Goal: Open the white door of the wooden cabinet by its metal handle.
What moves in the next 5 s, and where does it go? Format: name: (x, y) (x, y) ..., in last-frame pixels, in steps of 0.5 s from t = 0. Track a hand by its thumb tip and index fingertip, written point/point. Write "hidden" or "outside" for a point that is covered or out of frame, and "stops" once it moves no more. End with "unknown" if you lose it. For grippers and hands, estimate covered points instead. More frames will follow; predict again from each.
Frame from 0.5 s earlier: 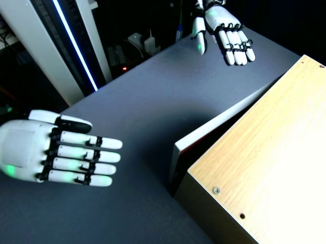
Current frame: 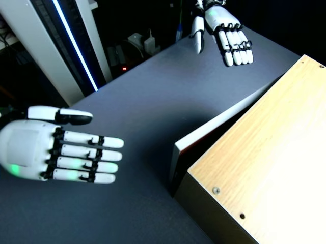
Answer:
white cabinet door with brown inner face: (221, 133) (221, 133) (221, 134) (221, 134) (220, 132) (218, 128) (215, 124) (213, 119) (212, 117) (212, 117) (211, 115)
left robot hand: (92, 118)/(123, 143) (107, 125)/(141, 153) (122, 131)/(158, 162) (133, 136)/(172, 169) (133, 134)/(171, 165) (129, 132)/(167, 161) (119, 130)/(157, 158) (108, 129)/(148, 154) (114, 132)/(153, 156) (128, 127)/(166, 150) (134, 114)/(174, 134)

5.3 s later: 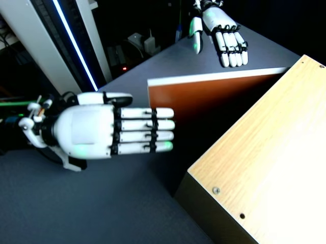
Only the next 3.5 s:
white cabinet door with brown inner face: (209, 106) (208, 95) (210, 87) (214, 81) (222, 74) (227, 69) stops
left robot hand: (132, 99)/(173, 113) (125, 82)/(167, 87) (127, 69)/(167, 70) (132, 61)/(171, 55) (145, 48)/(183, 42) (152, 45)/(189, 39) (149, 55)/(188, 53) (148, 62)/(187, 61)
right robot hand: (197, 53)/(226, 66) (198, 54)/(226, 66) (199, 54)/(227, 66) (204, 54)/(232, 64) (207, 55)/(235, 64) (210, 55)/(238, 64) (212, 54)/(241, 62) (214, 53)/(243, 61)

